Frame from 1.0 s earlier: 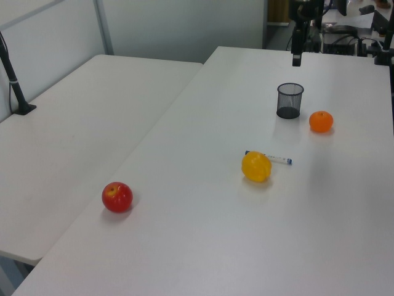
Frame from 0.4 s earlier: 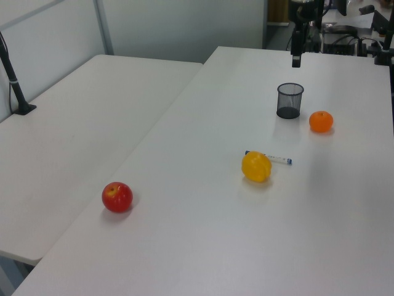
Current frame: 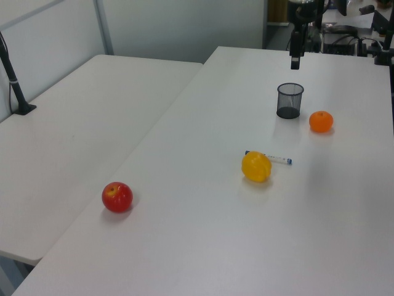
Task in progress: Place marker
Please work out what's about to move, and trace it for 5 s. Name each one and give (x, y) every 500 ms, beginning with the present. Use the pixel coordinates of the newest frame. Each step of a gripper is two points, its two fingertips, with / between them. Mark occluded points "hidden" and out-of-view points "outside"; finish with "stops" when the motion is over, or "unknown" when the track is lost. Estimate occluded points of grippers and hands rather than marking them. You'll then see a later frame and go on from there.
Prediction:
white marker with blue cap: (268, 157) (268, 157) (268, 157) (268, 157) (268, 157) (268, 157) (268, 157) (268, 157) (268, 156) (272, 136) (284, 104)
gripper: (299, 57)/(294, 69) (293, 66)/(285, 79) (287, 72)/(277, 85) (276, 105)/(266, 118) (271, 125)/(262, 139) (265, 142)/(258, 157) (260, 150)/(255, 157) (258, 152)/(255, 158) (256, 154)/(255, 156) (258, 138)/(256, 140) (270, 101)/(268, 104)

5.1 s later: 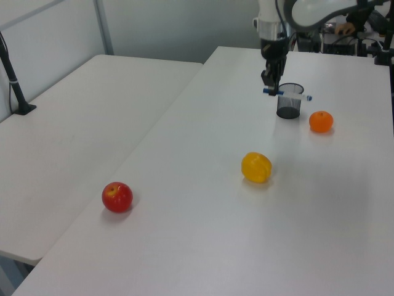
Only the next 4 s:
white marker with blue cap: (288, 94) (295, 69) (291, 61) (281, 64) (282, 77) (284, 87) (286, 96) stops
gripper: (274, 92)/(273, 95) (288, 67)/(286, 69) (276, 49)/(274, 51) (272, 58)/(269, 60) (272, 71)/(270, 73) (275, 74)/(270, 78) (279, 67)/(266, 77) (274, 62)/(264, 74) (297, 51)/(290, 64)

